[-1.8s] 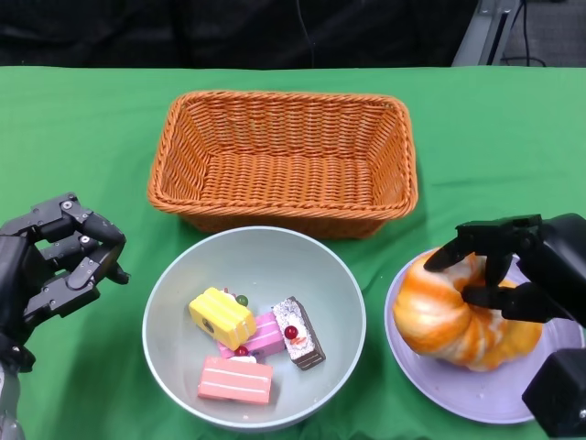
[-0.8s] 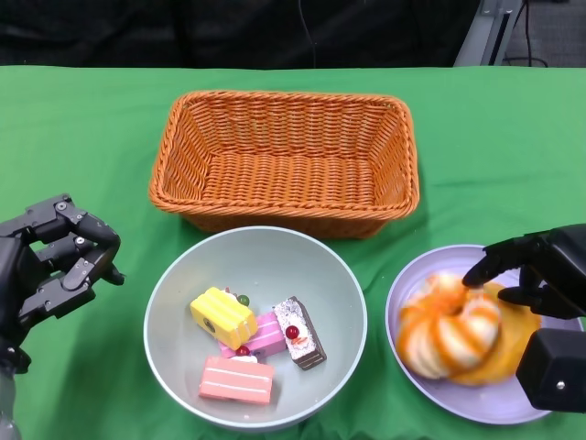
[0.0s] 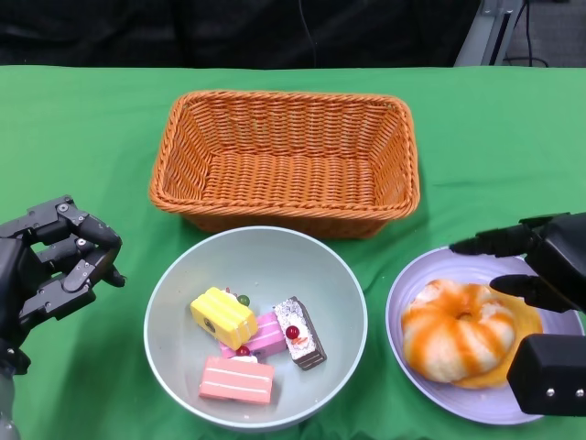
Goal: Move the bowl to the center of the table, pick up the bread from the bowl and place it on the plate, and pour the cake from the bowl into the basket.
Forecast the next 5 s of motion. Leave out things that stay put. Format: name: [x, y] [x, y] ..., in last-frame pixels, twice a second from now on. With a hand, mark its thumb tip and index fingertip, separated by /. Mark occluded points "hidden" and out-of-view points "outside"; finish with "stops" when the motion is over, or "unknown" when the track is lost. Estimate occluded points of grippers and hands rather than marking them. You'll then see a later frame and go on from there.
salmon pink cake slice: [236, 379] [236, 379] [236, 379] [236, 379] [236, 379] [236, 379] [236, 379] [236, 379] [236, 379] [239, 379] [250, 375]
left robot hand: [117, 247]/[121, 242] [117, 247]/[121, 242] [127, 253]/[131, 248] [132, 293]/[146, 264] [135, 354]/[162, 287] [134, 409]/[179, 314] [129, 432]/[191, 354] [144, 429]/[201, 370] [158, 427]/[210, 385] [173, 426]/[221, 400] [190, 429]/[234, 405]
right robot hand: [490, 284]/[450, 247] [448, 237]/[431, 168] [429, 235]/[418, 200] [421, 237]/[414, 219] [420, 242]/[415, 230] [420, 245]/[417, 237] [425, 238]/[423, 230] [423, 239]/[420, 230] [421, 240]/[418, 231] stops

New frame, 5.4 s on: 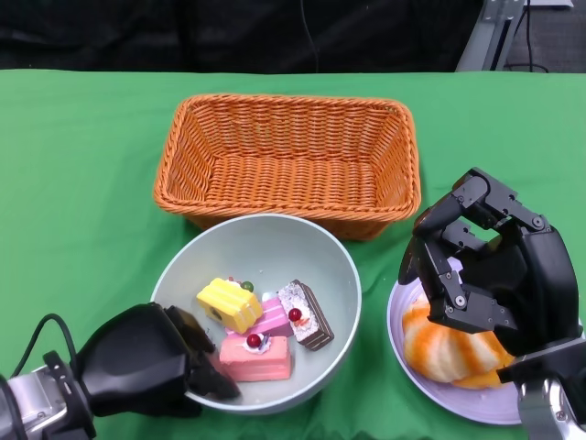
pale blue bowl: [255, 313] [255, 311] [244, 309] [257, 231] [270, 154] [290, 99] [311, 62] [324, 65] [343, 66] [341, 43] [326, 35]
yellow cake slice: [230, 304] [225, 304] [218, 306] [232, 236] [247, 166] hidden hidden hidden hidden [321, 148] [321, 148]
salmon pink cake slice: [255, 357] [251, 357] [245, 361] hidden hidden hidden hidden hidden hidden [244, 180] [233, 180]
magenta cake slice: [261, 320] [255, 322] [251, 324] hidden hidden hidden hidden hidden [322, 156] [341, 172] [353, 182]
left robot hand: [203, 407]/[239, 395] [205, 401]/[230, 386] [192, 412]/[211, 388] [216, 335]/[216, 293] [239, 258]/[221, 198] [267, 193]/[247, 122] [296, 137]/[276, 60] [315, 107]/[289, 41] [323, 83]/[293, 41] [308, 39]/[281, 30] [285, 19]/[264, 29]
right robot hand: [417, 240]/[414, 232] [417, 238]/[414, 230] [420, 236]/[418, 227] [411, 243]/[408, 236] [402, 250]/[398, 245] [394, 263]/[389, 258] [386, 276]/[380, 271] [380, 278]/[373, 273] [376, 282]/[368, 276] [373, 284]/[365, 278] [372, 285]/[363, 279]

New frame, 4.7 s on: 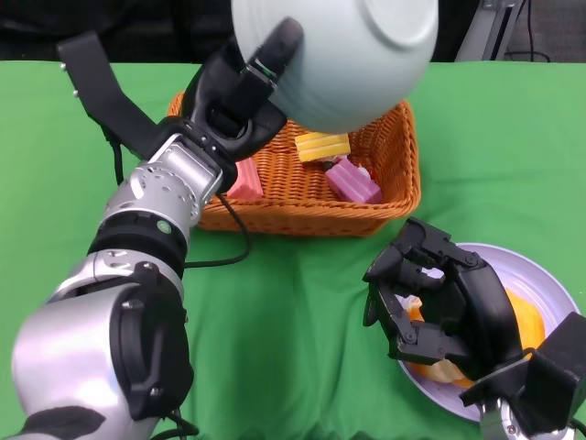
pale blue bowl: [335, 34] [321, 35] [325, 32] [337, 22] [335, 34] [294, 44] [253, 65] [238, 122] [237, 212] [237, 284] [229, 304]
salmon pink cake slice: [244, 180] [227, 181] [220, 181] [220, 181] [220, 181] [220, 181] [220, 181] hidden hidden [220, 181] [220, 181]
left robot hand: [297, 21]/[271, 27] [278, 17]/[259, 31] [290, 18]/[266, 24] [316, 43]/[286, 7] [317, 106]/[298, 20] [279, 143]/[270, 79] [239, 184]/[244, 145] [217, 240]/[230, 227] [206, 319]/[223, 314] [200, 379]/[212, 377] [195, 401]/[208, 399]
right robot hand: [372, 285]/[363, 279] [372, 285]/[363, 279] [371, 285]/[363, 279] [370, 286]/[361, 280] [369, 287]/[361, 280] [371, 285]/[363, 279] [373, 285]/[365, 278] [377, 282]/[371, 276] [381, 279]/[375, 273] stops

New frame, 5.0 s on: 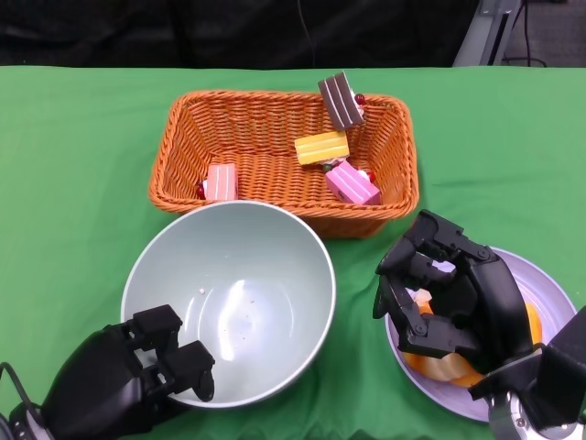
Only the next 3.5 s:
pale blue bowl: [229, 304] [214, 304] [229, 297] [238, 293] stops
left robot hand: [195, 401]/[208, 399] [186, 403]/[224, 389] [206, 414]/[239, 319] [229, 388]/[251, 261] [255, 339]/[265, 277] [280, 360]/[285, 356] [289, 391]/[294, 396] [284, 394]/[290, 413]
right robot hand: [382, 277]/[376, 271] [382, 277]/[375, 271] [382, 277]/[375, 271] [380, 278]/[374, 272] [364, 305]/[358, 299] [343, 355]/[337, 352] [342, 375]/[335, 375] [342, 376]/[335, 376]

